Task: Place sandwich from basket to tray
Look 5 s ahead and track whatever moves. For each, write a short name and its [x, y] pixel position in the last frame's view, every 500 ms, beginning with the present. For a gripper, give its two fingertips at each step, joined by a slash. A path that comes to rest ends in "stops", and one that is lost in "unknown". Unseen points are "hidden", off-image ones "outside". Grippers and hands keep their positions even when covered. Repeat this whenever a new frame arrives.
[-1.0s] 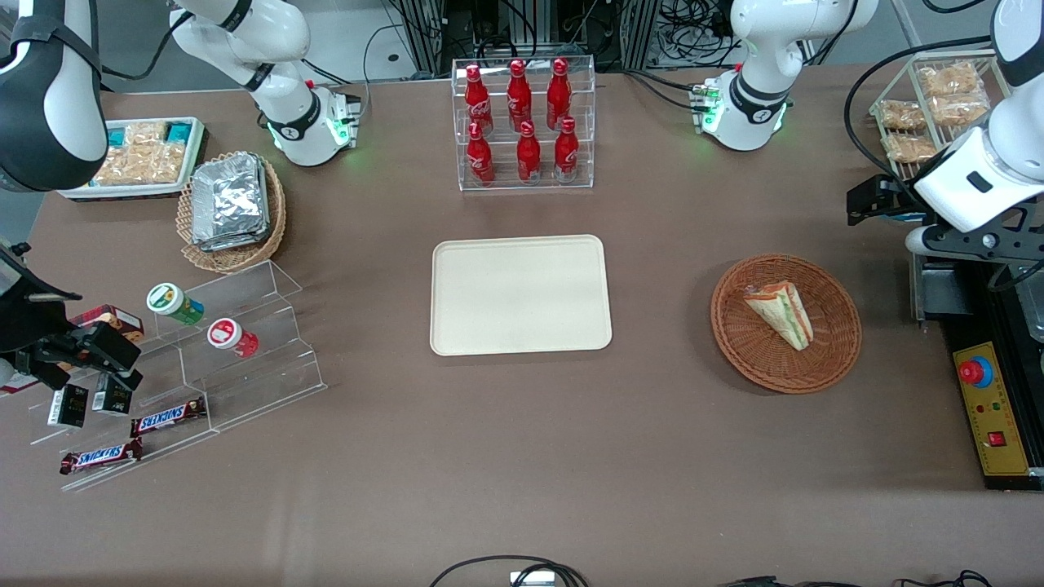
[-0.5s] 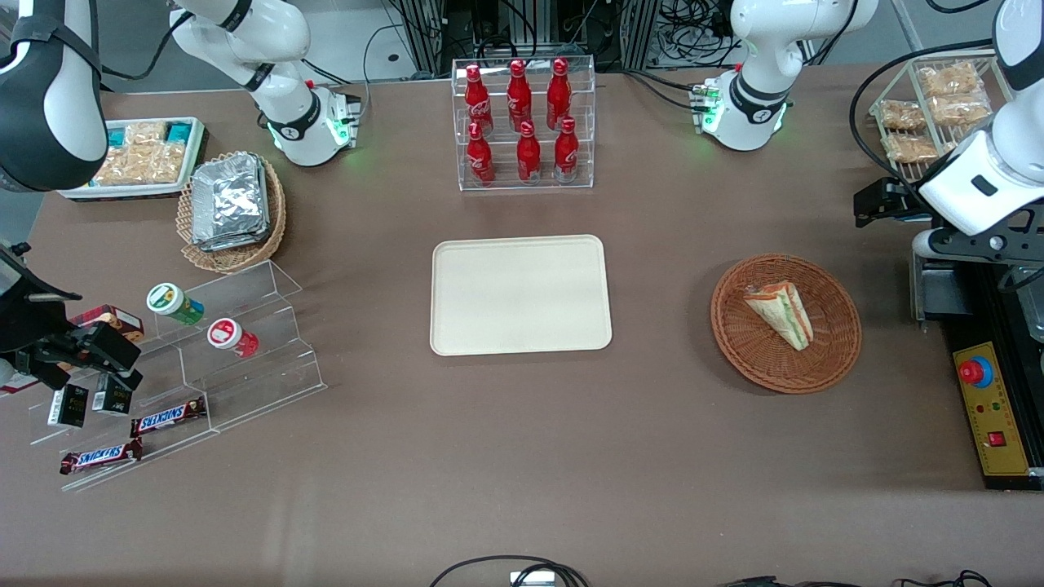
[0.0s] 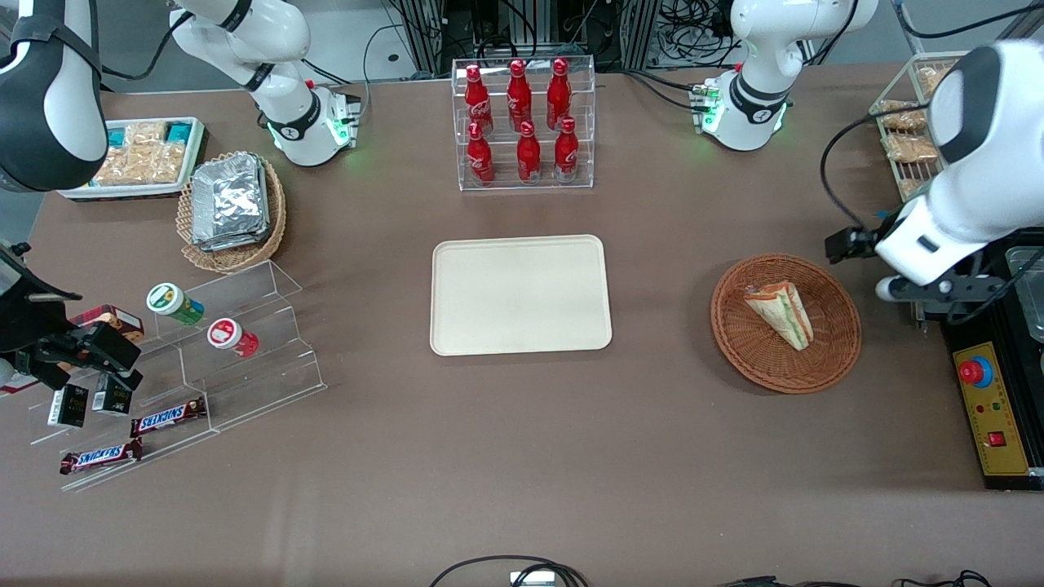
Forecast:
wrapped triangular sandwich: [781, 313] [781, 313] [781, 313] [781, 313] [781, 313] [781, 313] [799, 307] [749, 307] [677, 308] [613, 299] [578, 294]
gripper: [835, 258]/[897, 257] [794, 292]/[842, 280] [779, 303]/[822, 286] [766, 309]/[805, 292] [764, 314]/[799, 296] [771, 311]/[787, 303] [797, 299]/[805, 295] [750, 295]/[760, 292] [662, 282]/[671, 282] [603, 280]/[612, 281] [568, 278]/[576, 279]

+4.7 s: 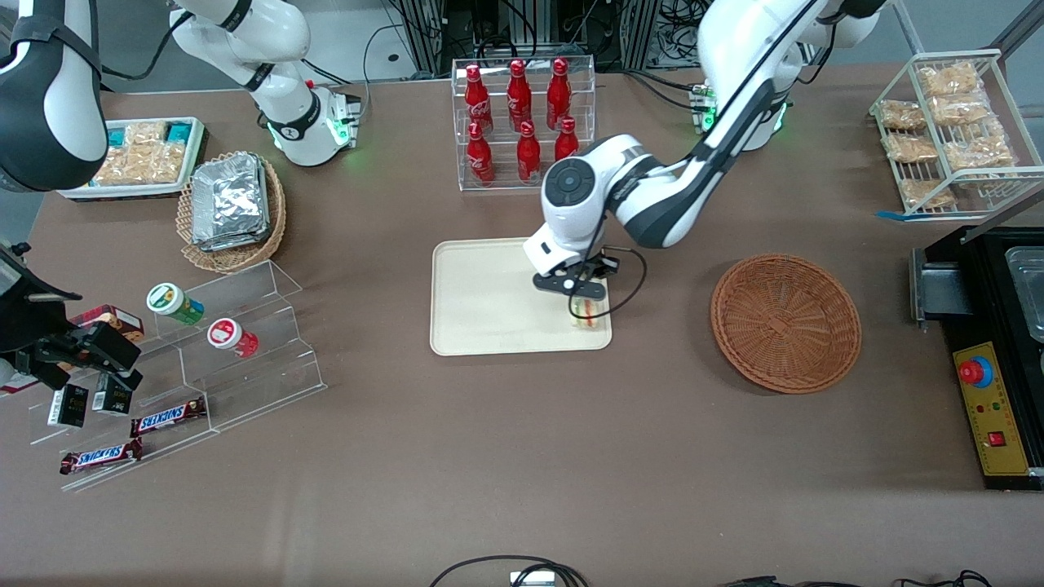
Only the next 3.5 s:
gripper: [581, 278]/[589, 279] [565, 278]/[572, 280] [553, 280]/[581, 284] [565, 305]/[610, 304] [624, 333]/[673, 322] [702, 331]/[754, 316] [787, 290]/[848, 281] [857, 249]/[924, 248]

